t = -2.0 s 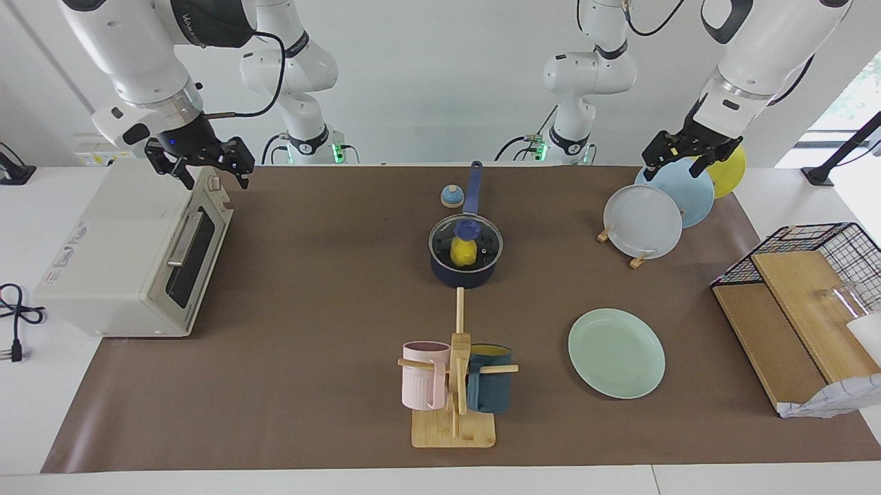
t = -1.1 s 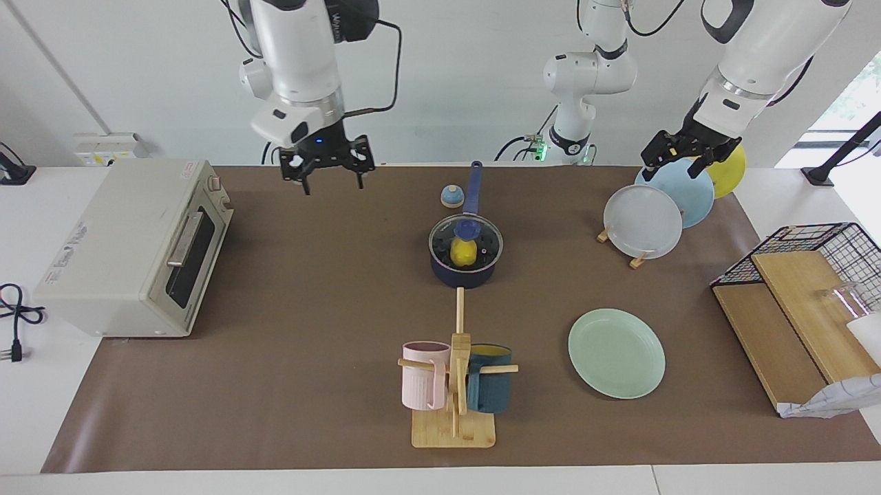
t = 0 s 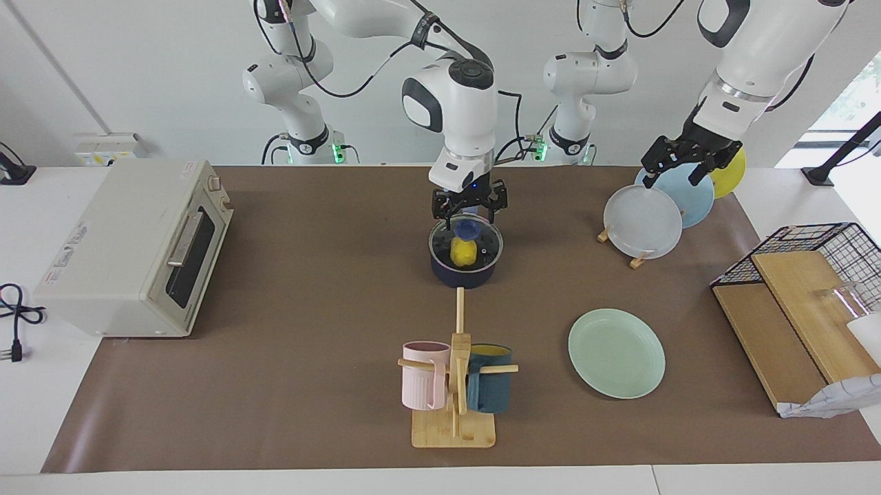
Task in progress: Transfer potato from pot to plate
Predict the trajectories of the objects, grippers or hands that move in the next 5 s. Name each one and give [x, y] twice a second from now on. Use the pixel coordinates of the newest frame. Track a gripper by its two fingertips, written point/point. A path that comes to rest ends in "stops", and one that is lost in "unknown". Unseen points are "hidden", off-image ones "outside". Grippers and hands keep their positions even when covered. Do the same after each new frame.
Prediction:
glass lid with blue knob: [465, 242] [465, 242] [465, 242] [465, 242] [463, 238] [394, 269] [298, 298] [285, 299] stops
robot's left gripper: [651, 185]/[694, 182] [652, 189]/[694, 186] [652, 189]/[694, 186] [651, 189]/[694, 186] [648, 189]/[690, 186] [618, 187]/[661, 185] [550, 186]/[592, 181] [474, 214]/[511, 207] [449, 239]/[484, 233] [446, 241]/[480, 236] [442, 246]/[477, 241]
robot's right gripper: [451, 228]/[490, 221] [452, 233]/[488, 226] [454, 236]/[488, 230] [457, 238]/[482, 234] [454, 233]/[480, 228] [377, 266]/[406, 259] [278, 298]/[307, 290] [270, 297]/[297, 289] [257, 292]/[298, 281] [224, 231]/[273, 223] [218, 208]/[269, 202]

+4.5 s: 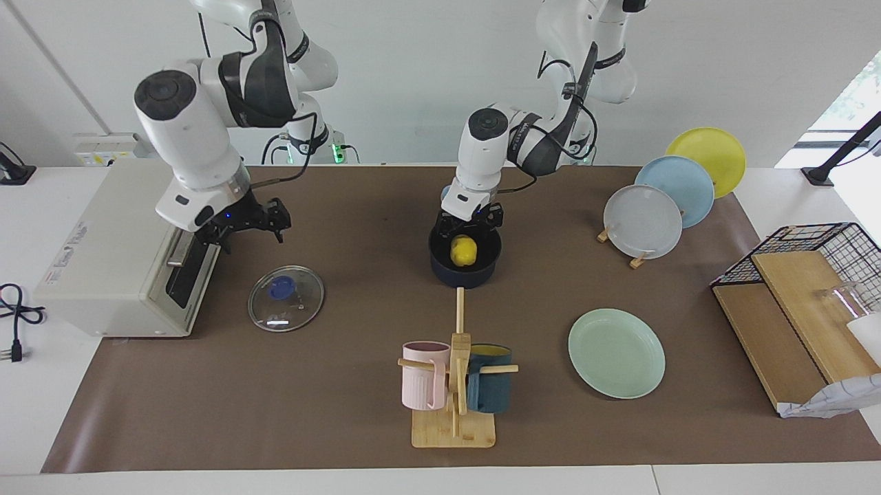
yellow potato: [464, 250] [464, 250] [464, 251] [466, 250] [485, 244] [542, 274] [633, 333] [621, 345] stops
robot's left gripper: [446, 241]/[480, 236] [442, 246]/[476, 241] [448, 248]/[470, 245] [449, 249]/[471, 246] [481, 238]/[505, 234] [596, 269]/[622, 264] [622, 327]/[646, 323] [612, 339]/[635, 336] [614, 337]/[652, 333] [658, 265]/[701, 259] [665, 165]/[709, 162]
robot's right gripper: [222, 226]/[272, 218] [218, 208]/[269, 202] [215, 205]/[265, 201] [211, 206]/[260, 202] [208, 205]/[257, 202] [198, 205]/[247, 204] [189, 204]/[238, 206] stops

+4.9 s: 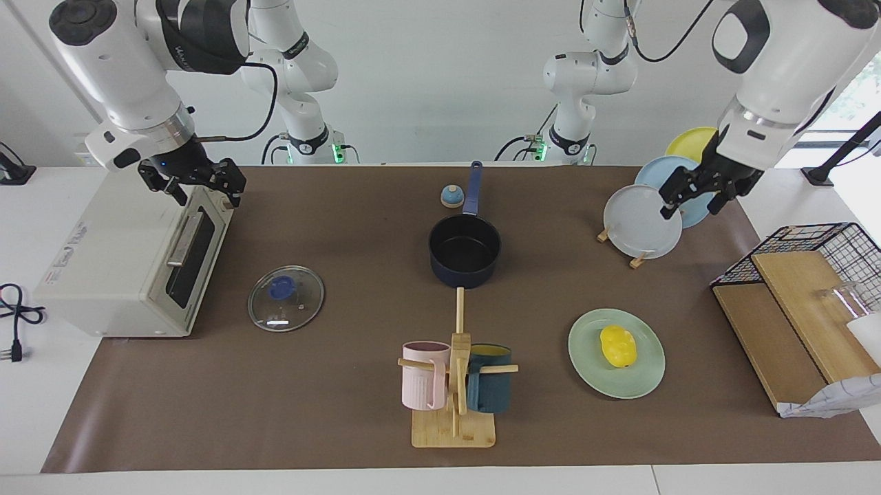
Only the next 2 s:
robot's left gripper: [669, 176]/[714, 172] [648, 174]/[690, 171] [661, 163]/[707, 160] [654, 171]/[699, 168] [657, 172]/[702, 170]

